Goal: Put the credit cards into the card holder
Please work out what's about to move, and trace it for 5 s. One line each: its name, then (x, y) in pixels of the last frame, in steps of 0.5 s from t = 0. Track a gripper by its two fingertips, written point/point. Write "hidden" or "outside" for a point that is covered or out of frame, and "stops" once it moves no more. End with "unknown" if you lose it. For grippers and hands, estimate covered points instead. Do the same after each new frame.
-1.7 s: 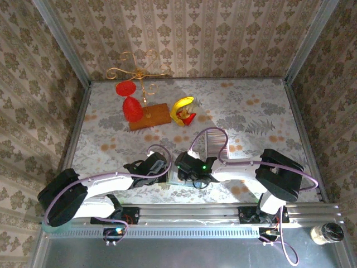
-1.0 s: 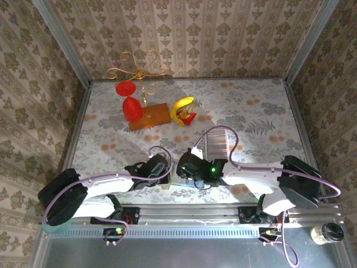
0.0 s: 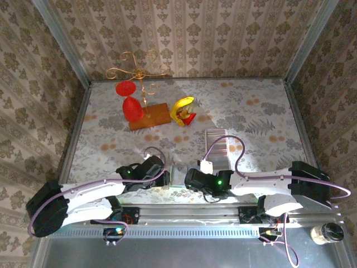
robot's left gripper: (161, 177)/(168, 177) (166, 178)/(172, 178) (167, 179)/(171, 179) (167, 179)/(171, 179) (168, 179)/(170, 179) (169, 178)/(171, 178) (166, 180)/(168, 180) (154, 177)/(157, 176) (143, 177)/(147, 176) (147, 178)/(154, 177) (155, 176)/(160, 175)
robot's right gripper: (190, 181)/(199, 183) (191, 183)/(200, 184) (188, 182)/(198, 184) (185, 180)/(195, 183) (182, 178)/(191, 181) (178, 176)/(187, 179) (176, 175)/(184, 178) (170, 174)/(179, 177) (161, 171)/(170, 173) (181, 173)/(193, 175) (186, 178)/(198, 179)

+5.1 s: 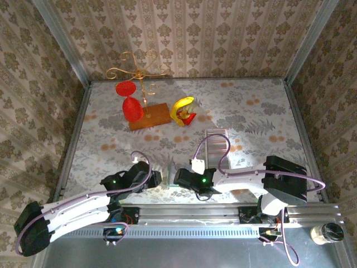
robot's left gripper: (156, 176)/(160, 175) (160, 179)/(163, 179) (162, 179)/(163, 179) (164, 179)/(164, 178) (166, 180)/(166, 180) (161, 179)/(163, 179) (146, 181)/(150, 180) (145, 179)/(151, 178) (148, 178)/(155, 177) stops
robot's right gripper: (185, 178)/(197, 179) (179, 177)/(190, 179) (175, 174)/(185, 177) (169, 171)/(179, 174) (167, 169)/(176, 173) (164, 168)/(173, 171) (154, 164)/(163, 168) (175, 166)/(188, 168) (187, 172)/(199, 174) (185, 176)/(198, 177) (178, 174)/(191, 176)

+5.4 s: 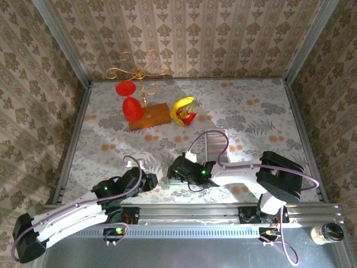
robot's left gripper: (150, 179)/(156, 177) (150, 178)/(156, 177) (149, 178)/(155, 177) (141, 176)/(146, 174) (135, 175)/(141, 172) (134, 169)/(144, 166) (147, 163)/(155, 161) (155, 164)/(161, 163) (159, 166)/(165, 165) (164, 169)/(168, 168) (164, 169)/(168, 169)
robot's right gripper: (172, 173)/(185, 175) (167, 170)/(179, 173) (162, 167)/(173, 171) (156, 166)/(168, 169) (152, 160)/(163, 164) (165, 160)/(177, 163) (183, 172)/(195, 175) (182, 171)/(194, 175) (180, 171)/(192, 174) (178, 169)/(190, 174) (177, 166)/(189, 171)

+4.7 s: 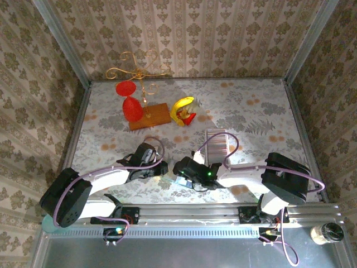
robot's left gripper: (164, 169)/(168, 168) (165, 170)/(168, 170) (160, 172)/(164, 171) (150, 171)/(155, 170) (150, 170)/(157, 169) (152, 169)/(159, 167) (153, 169)/(160, 168) stops
robot's right gripper: (178, 168)/(190, 173) (177, 166)/(189, 171) (168, 163)/(180, 168) (163, 165)/(175, 170) (176, 149)/(190, 142) (214, 173)/(215, 152) (222, 173)/(218, 156) (216, 170)/(213, 155) (216, 171)/(212, 156) (220, 177)/(214, 157) (216, 173)/(211, 157)

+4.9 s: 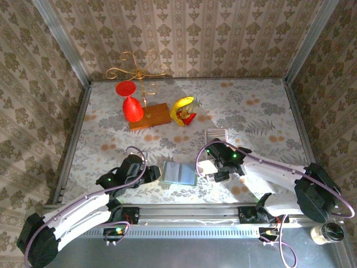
pinkish credit card: hidden hidden hidden hidden hidden (207, 161) (193, 160) (182, 173) (179, 172) (176, 173) (176, 174)
robot's left gripper: (153, 172)/(159, 170) (153, 172)/(159, 171) (153, 173)/(158, 171) (153, 173)/(158, 172) (154, 174)/(159, 173) (158, 172)/(160, 171) (162, 169)/(164, 169) (165, 173)/(165, 173) (163, 176)/(163, 176) (159, 178)/(159, 178) (159, 178)/(159, 178)
robot's right gripper: (216, 174)/(211, 156) (217, 170)/(213, 159) (217, 170)/(215, 164) (217, 168)/(216, 165) (220, 173)/(220, 173) (211, 161)/(211, 161) (187, 164)/(187, 164) (183, 167)/(183, 167) (181, 166)/(181, 166) (178, 168)/(178, 168) (179, 170)/(179, 170)

